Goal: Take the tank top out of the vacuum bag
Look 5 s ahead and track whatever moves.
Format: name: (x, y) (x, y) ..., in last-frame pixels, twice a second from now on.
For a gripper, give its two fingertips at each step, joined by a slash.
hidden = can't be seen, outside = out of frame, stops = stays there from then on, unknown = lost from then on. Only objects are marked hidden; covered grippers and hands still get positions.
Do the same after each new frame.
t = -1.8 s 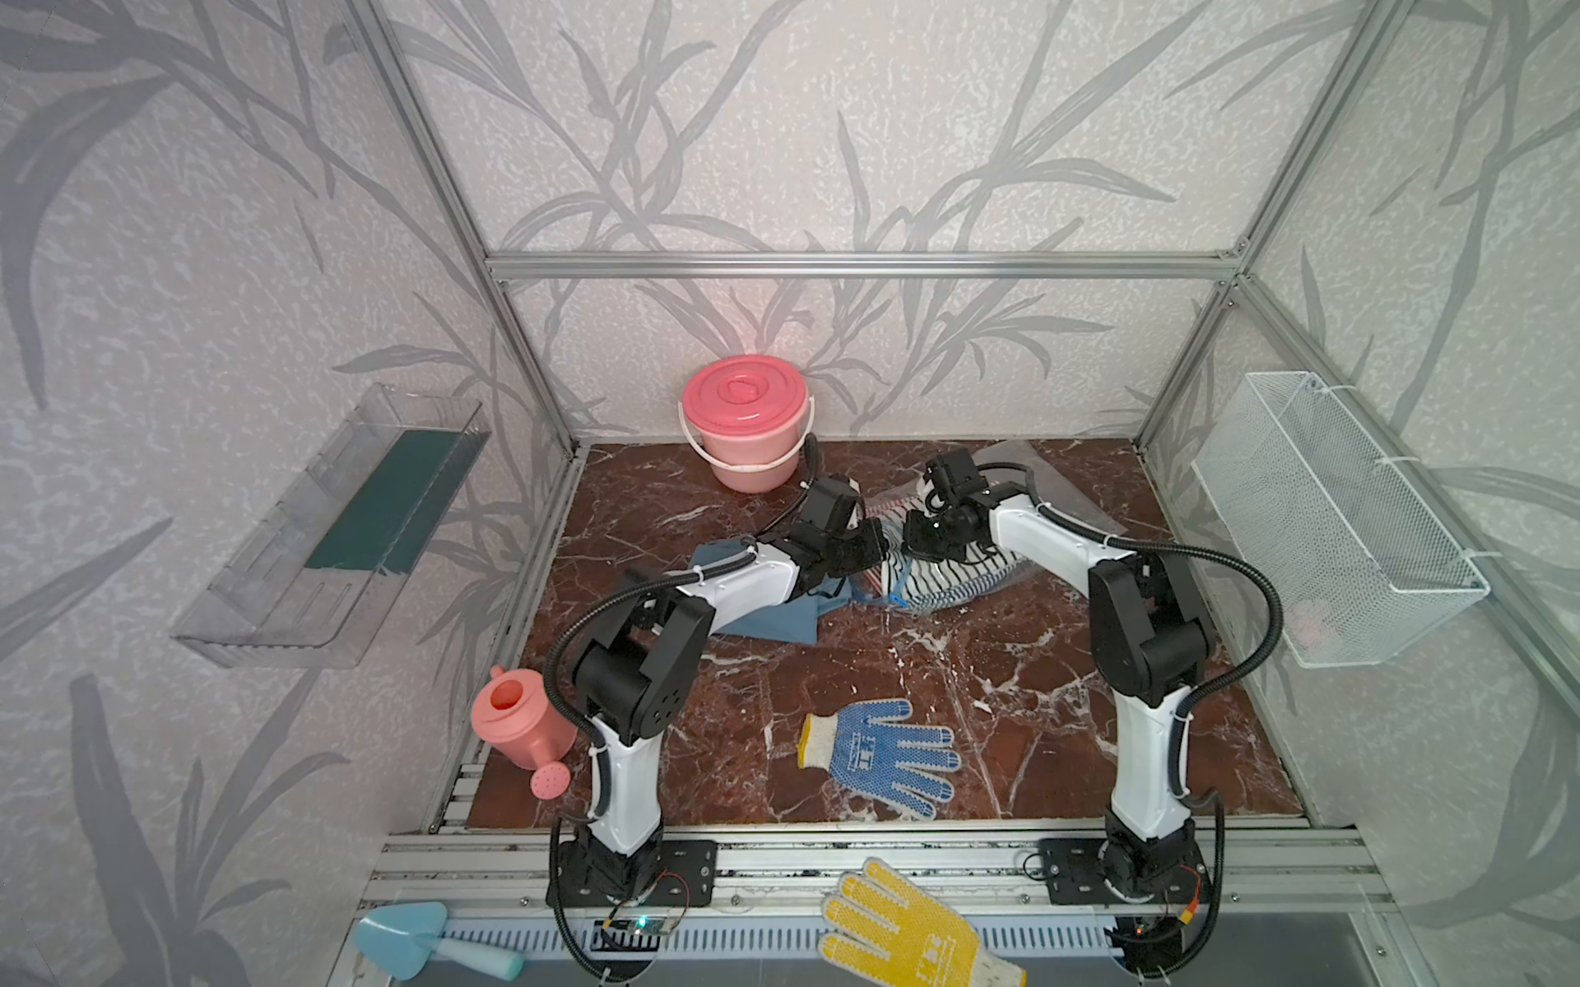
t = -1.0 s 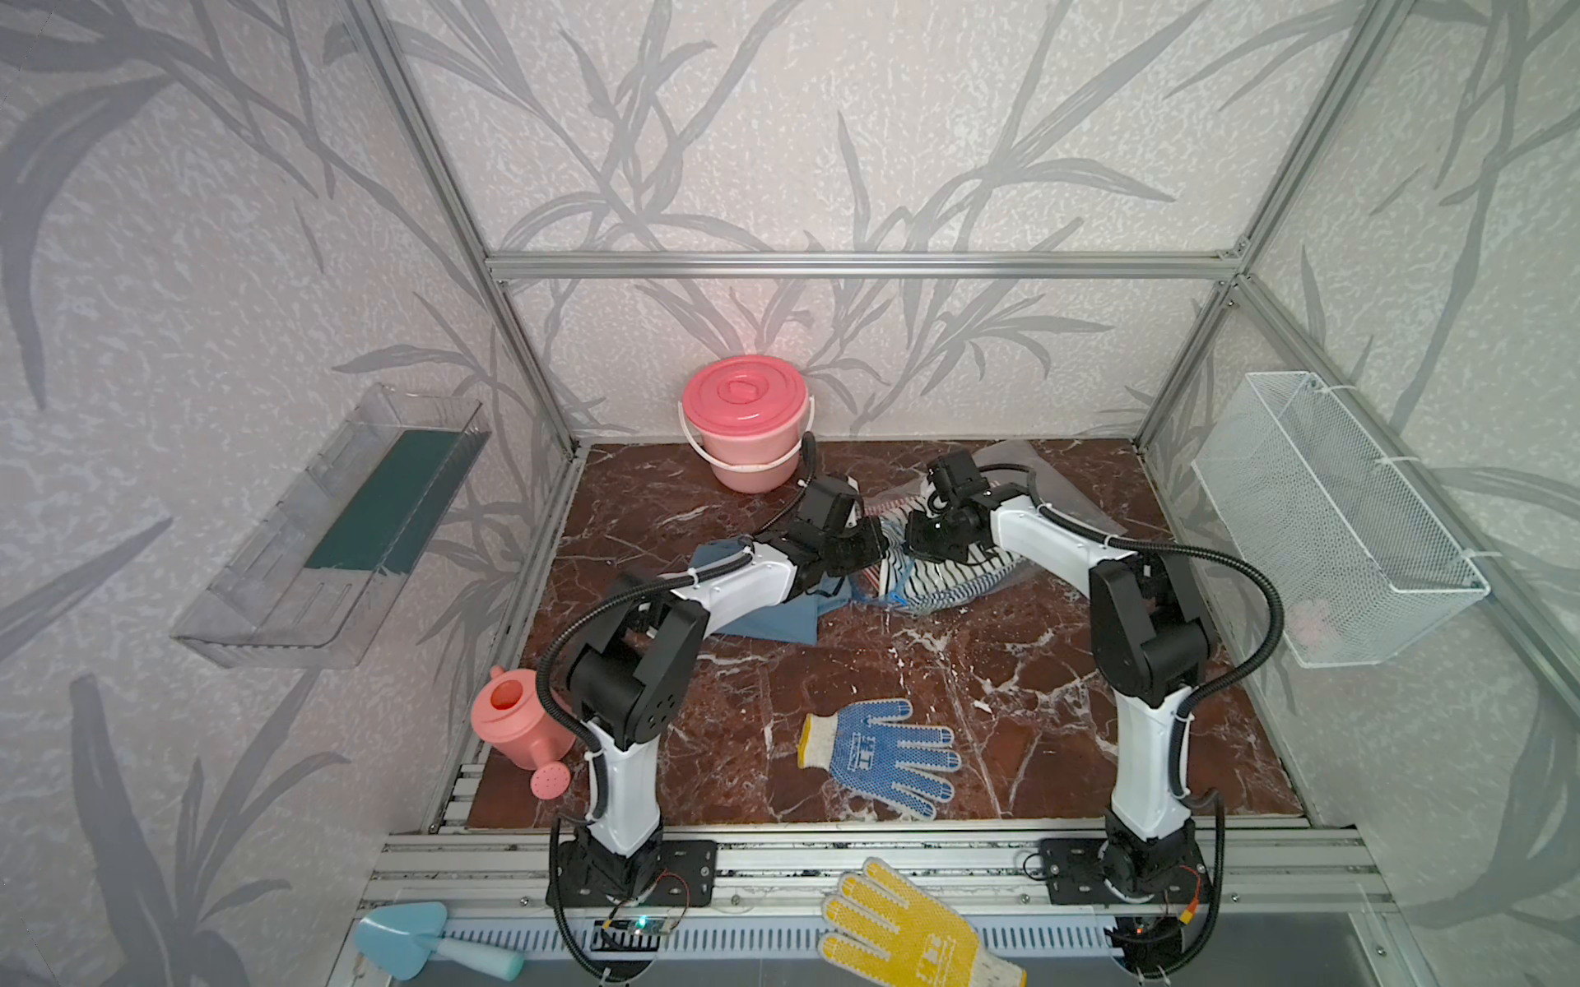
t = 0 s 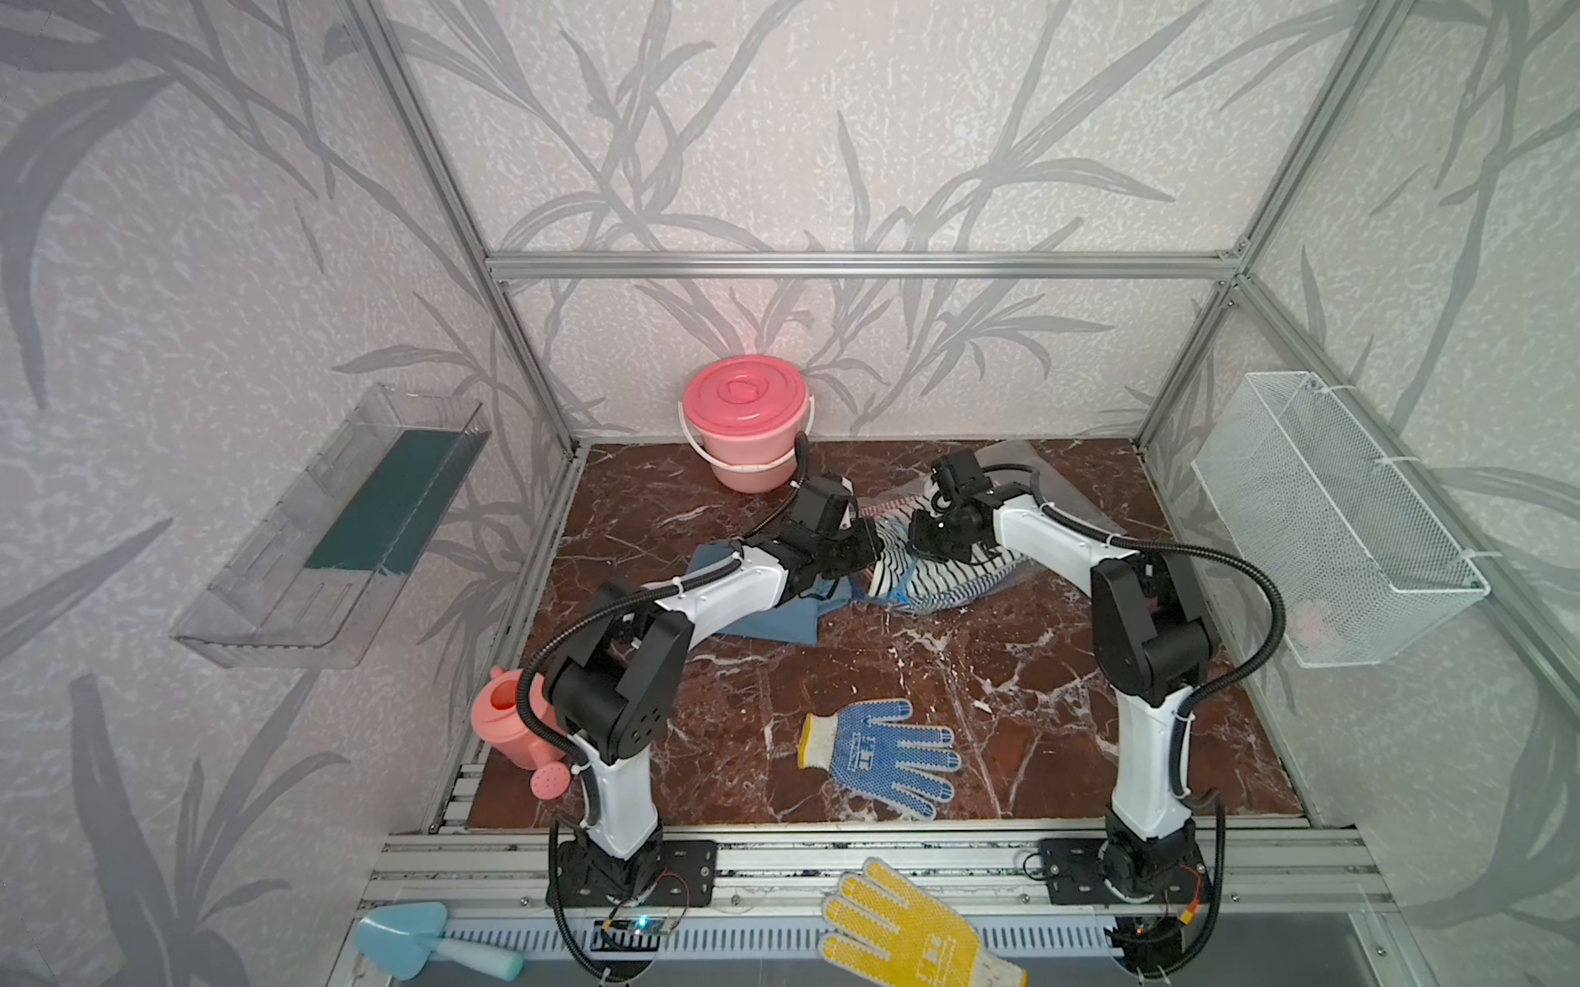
black-and-white striped tank top: (945, 543) (942, 544) (938, 546) (933, 548) (928, 550) (924, 552) (919, 553) (916, 555) (912, 555) (904, 557) (893, 558)
robot's left gripper: (882, 544)/(882, 544) (876, 546)/(876, 546) (871, 547)/(871, 547) (863, 548)/(863, 548) (853, 549)/(853, 549) (846, 553)/(846, 553) (840, 550)/(840, 550) (837, 549)/(837, 549) (832, 546)/(832, 546) (823, 546)/(823, 546) (809, 543)/(809, 543)

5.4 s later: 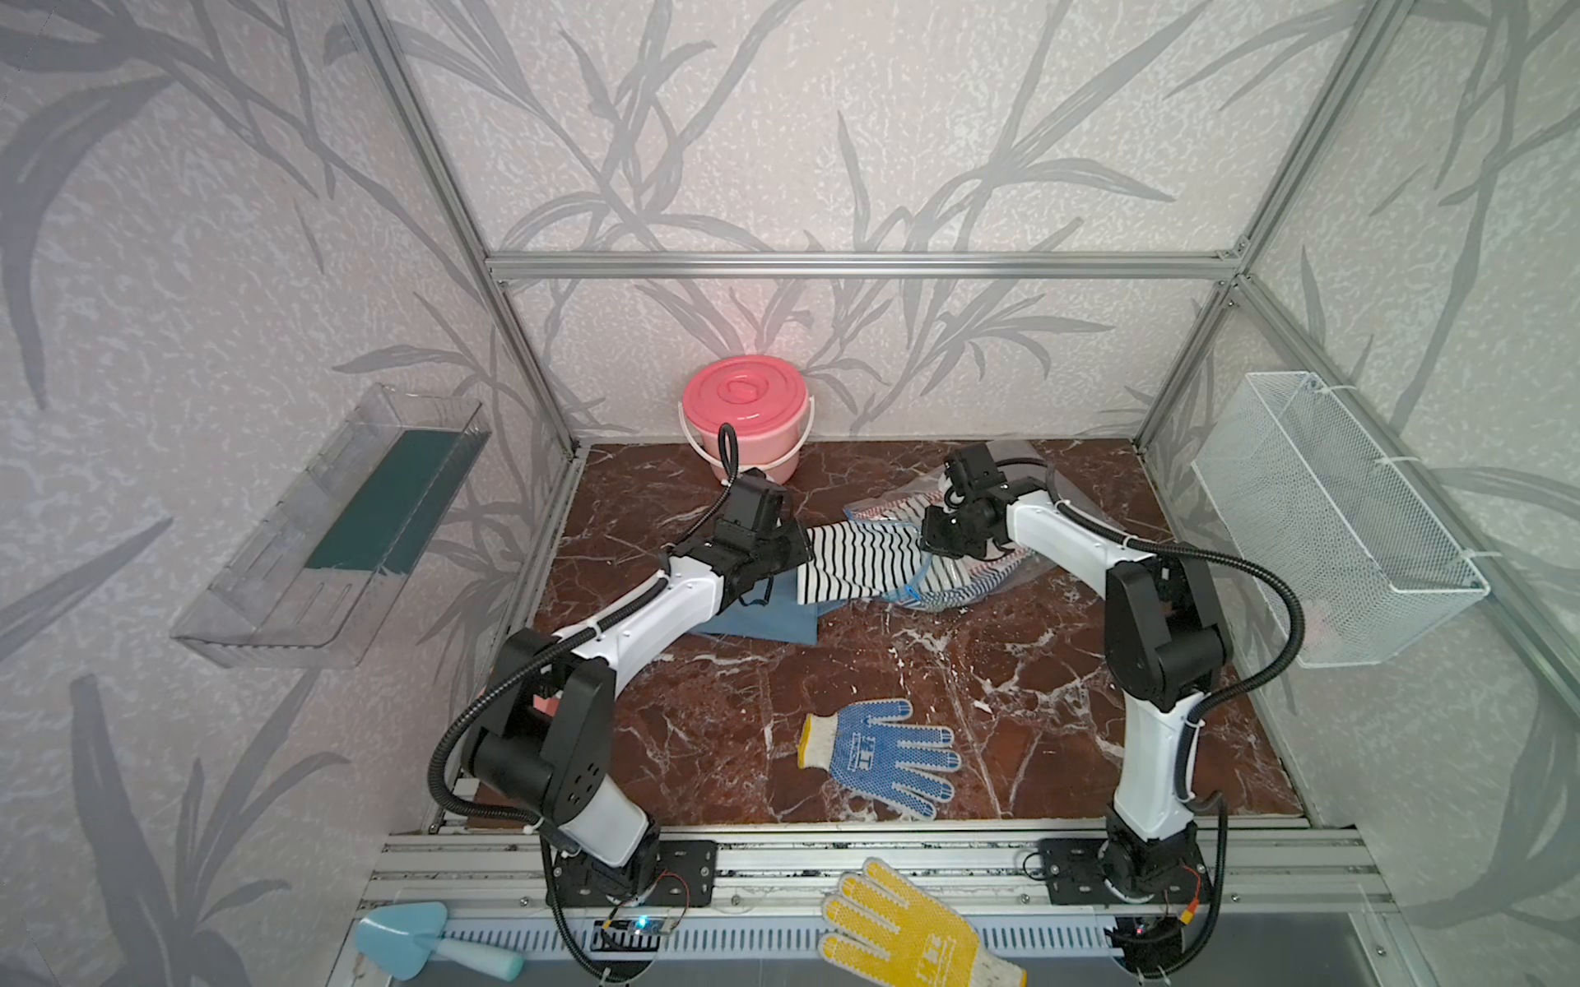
black-and-white striped tank top: (884, 558) (877, 558) (870, 558) (859, 562) (845, 565) (836, 568) (828, 571) (822, 575) (814, 576) (804, 579) (794, 580)
robot's left gripper: (799, 540)/(799, 540) (796, 539)/(796, 539) (793, 535)/(793, 535) (787, 534)/(787, 534) (775, 540)/(775, 540) (765, 544)/(765, 544) (757, 543)/(757, 543) (754, 541)/(754, 541) (746, 537)/(746, 537) (727, 545)/(727, 545) (686, 545)/(725, 537)
robot's right gripper: (926, 542)/(926, 542) (932, 540)/(932, 540) (937, 539)/(937, 539) (945, 543)/(945, 543) (954, 544)/(954, 544) (966, 545)/(966, 545) (974, 546)/(974, 546) (940, 529)/(986, 536) (912, 538)/(965, 540) (910, 559)/(963, 559) (911, 562)/(965, 562)

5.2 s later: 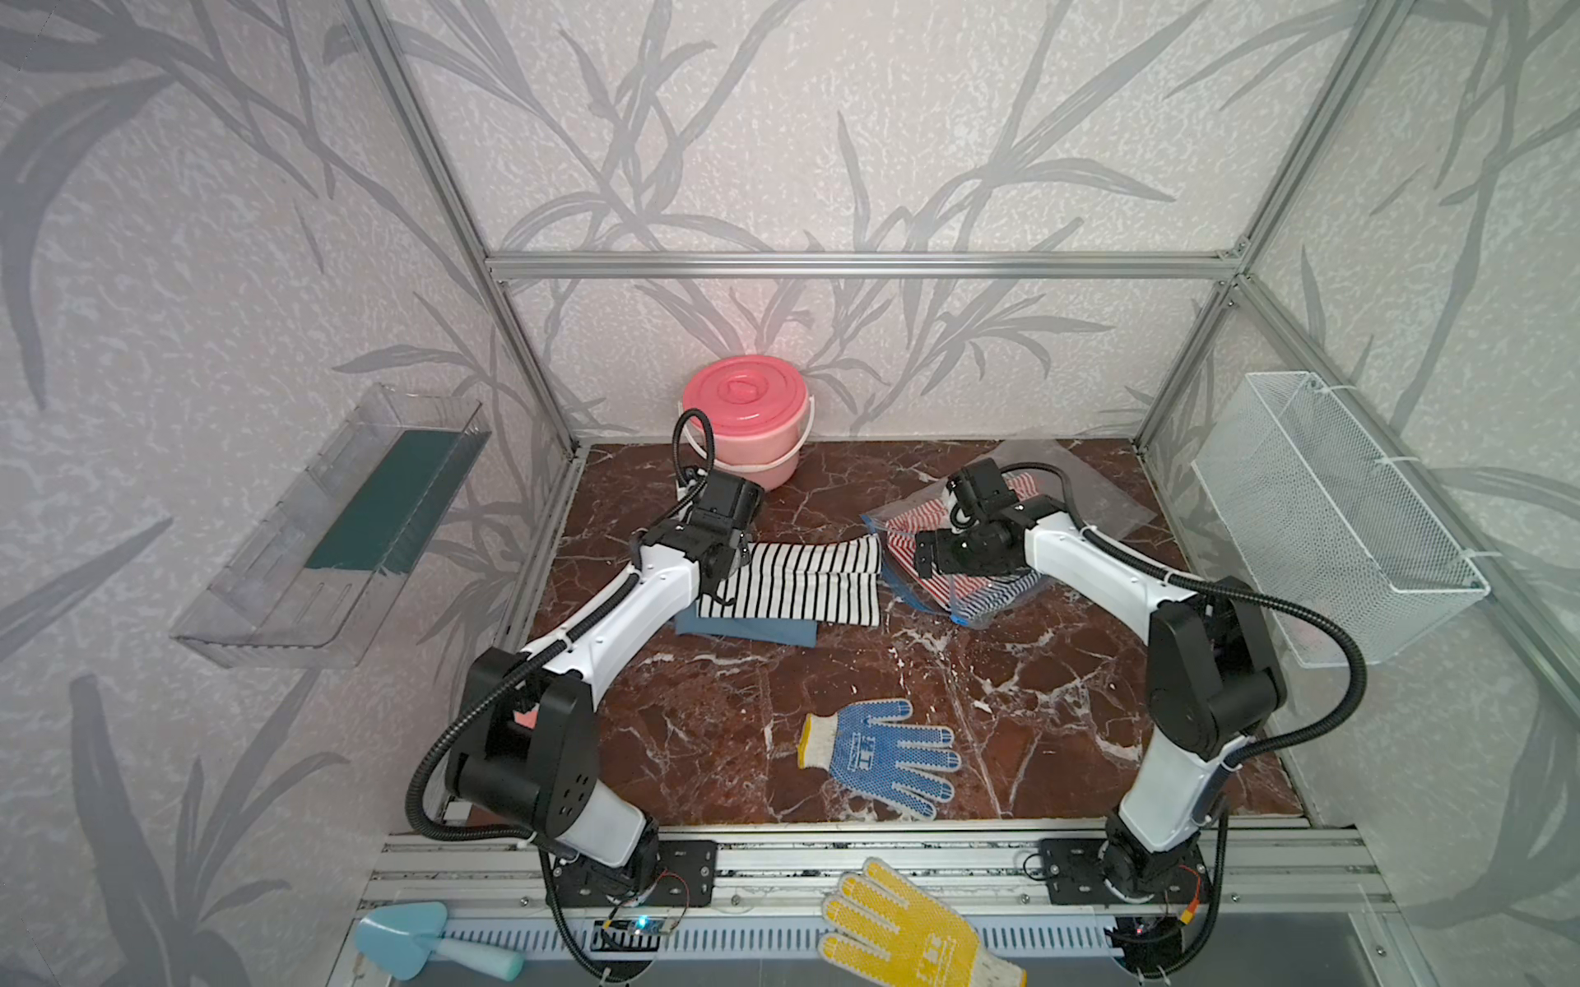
black-and-white striped tank top: (790, 580) (788, 580) (787, 580) (787, 580) (787, 580) (787, 580) (783, 577) (775, 589) (767, 603) (755, 614) (753, 614)
folded blue garment: (753, 592) (753, 592) (753, 592) (753, 592) (753, 592) (753, 592) (748, 592) (737, 599) (727, 606) stops
robot's left gripper: (675, 552)/(723, 541) (668, 626)/(705, 606) (682, 621)/(706, 604) (691, 605)/(710, 592) (697, 602)/(705, 595) (701, 588)/(701, 588) (694, 573)/(694, 573) (689, 594)/(689, 594) (678, 626)/(678, 626) (668, 658)/(670, 657) (646, 604)/(680, 585)
robot's right gripper: (913, 561)/(967, 561) (920, 576)/(968, 577) (924, 575)/(968, 576) (930, 575)/(972, 578) (936, 575)/(978, 579) (941, 575)/(983, 579) (944, 574)/(987, 579) (946, 567)/(990, 571) (947, 568)/(991, 572) (933, 575)/(977, 577) (875, 605)/(913, 605)

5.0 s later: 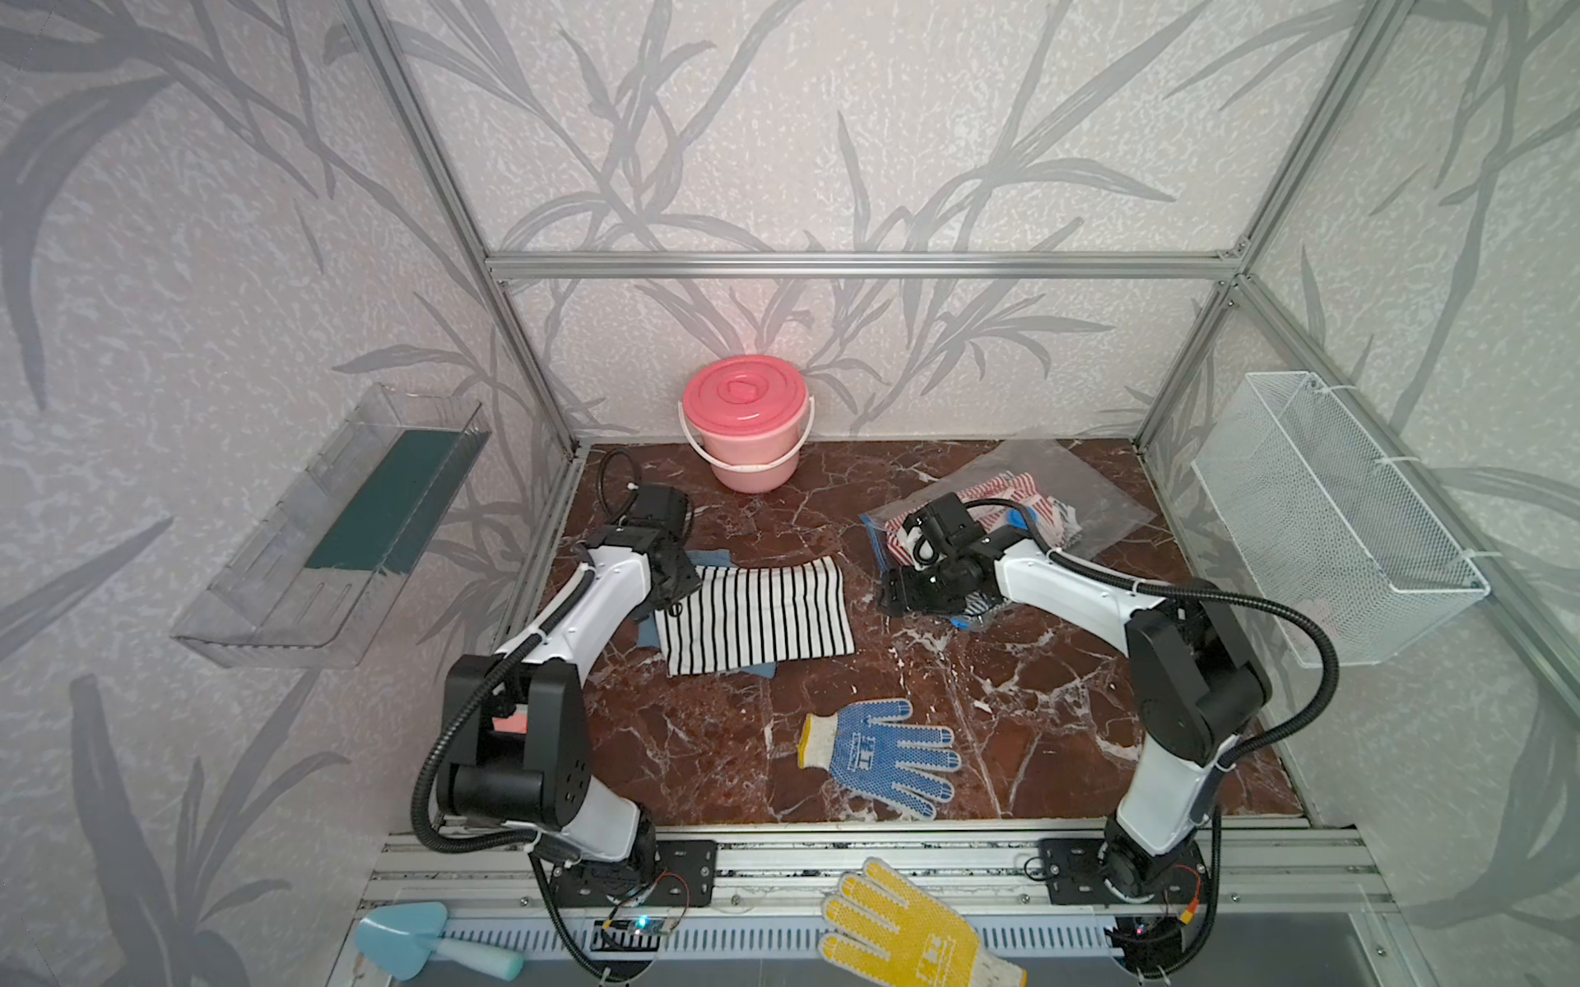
robot's left gripper: (646, 604)/(680, 585) (655, 583)/(687, 567) (667, 578)/(692, 565) (684, 572)/(684, 572) (686, 553)/(686, 553) (687, 529)/(687, 529) (674, 524)/(693, 514) (641, 521)/(675, 503) (631, 591)/(664, 575) (648, 604)/(665, 596) (656, 601)/(657, 601)
robot's right gripper: (875, 605)/(913, 605) (844, 636)/(880, 636) (826, 643)/(856, 642) (830, 648)/(830, 648) (834, 647)/(834, 647) (821, 660)/(821, 660) (796, 666)/(811, 661) (819, 646)/(855, 639) (874, 580)/(914, 573) (901, 579)/(942, 576) (905, 577)/(945, 574)

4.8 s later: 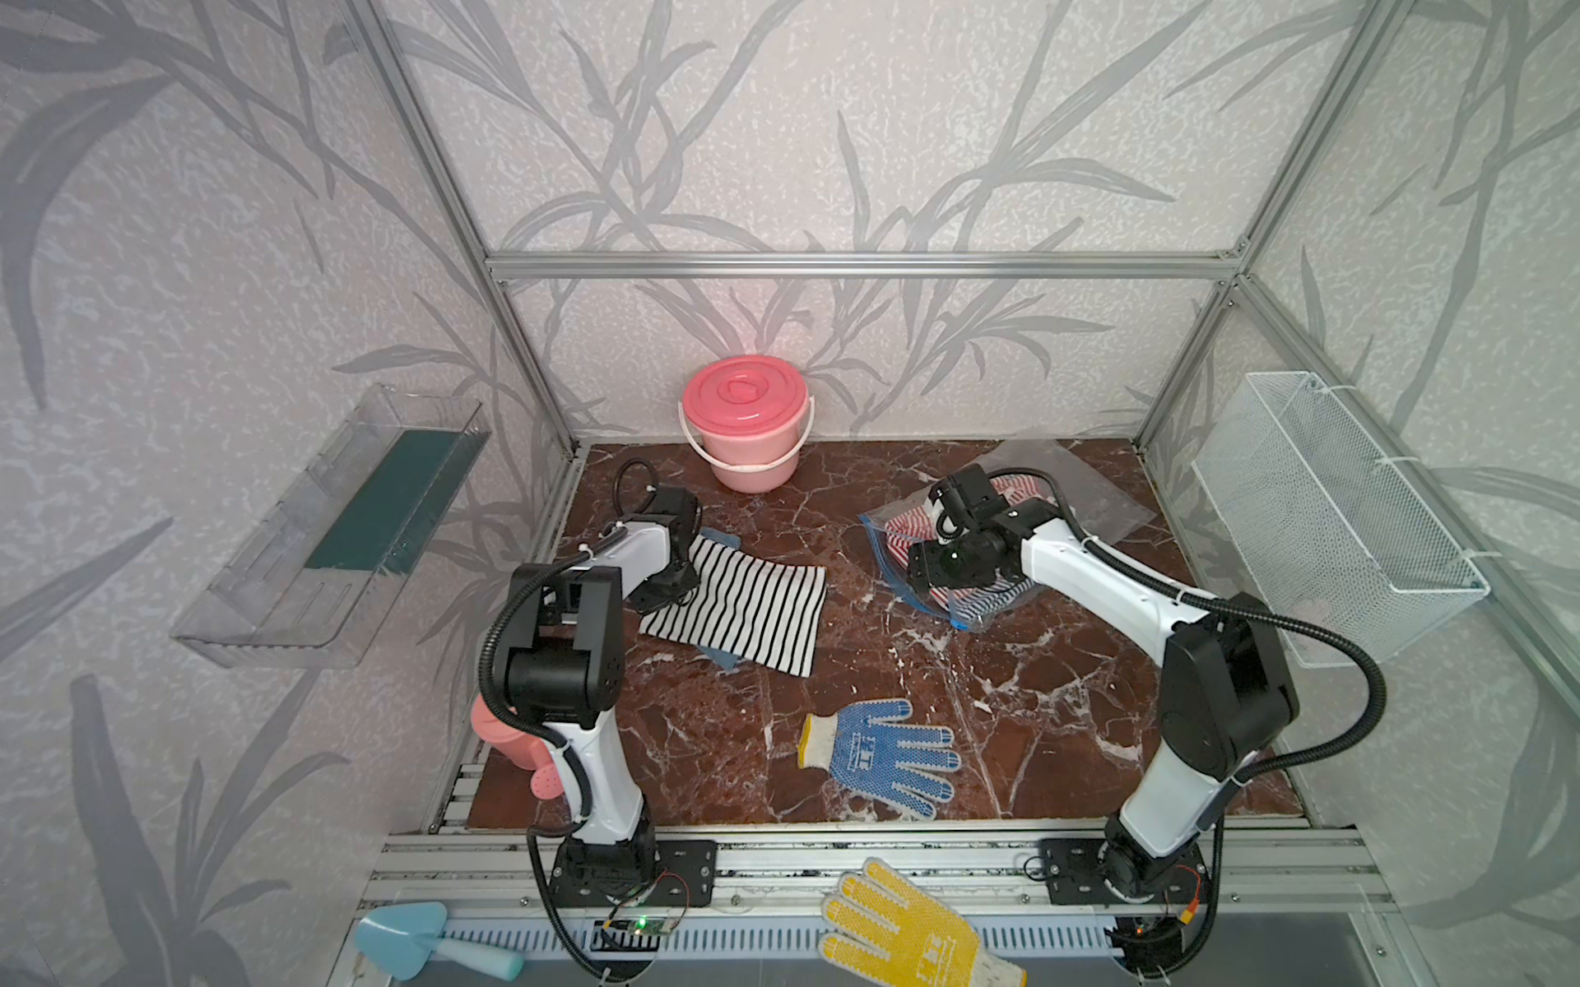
black-and-white striped tank top: (731, 602) (729, 604) (736, 607) (762, 603) stops
robot's left gripper: (656, 602)/(658, 600) (654, 607)/(655, 606) (658, 633)/(660, 632) (685, 652)/(702, 647) (712, 604)/(746, 590) (785, 584)/(817, 571) (810, 566)/(840, 554) (830, 564)/(860, 553) (844, 558)/(870, 545) (866, 551)/(886, 539) (871, 553)/(888, 543)
robot's right gripper: (904, 577)/(945, 575) (912, 578)/(954, 574) (912, 571)/(953, 567) (912, 572)/(953, 568) (913, 568)/(954, 562) (923, 566)/(949, 562) (934, 549)/(934, 549) (910, 540)/(911, 540) stops

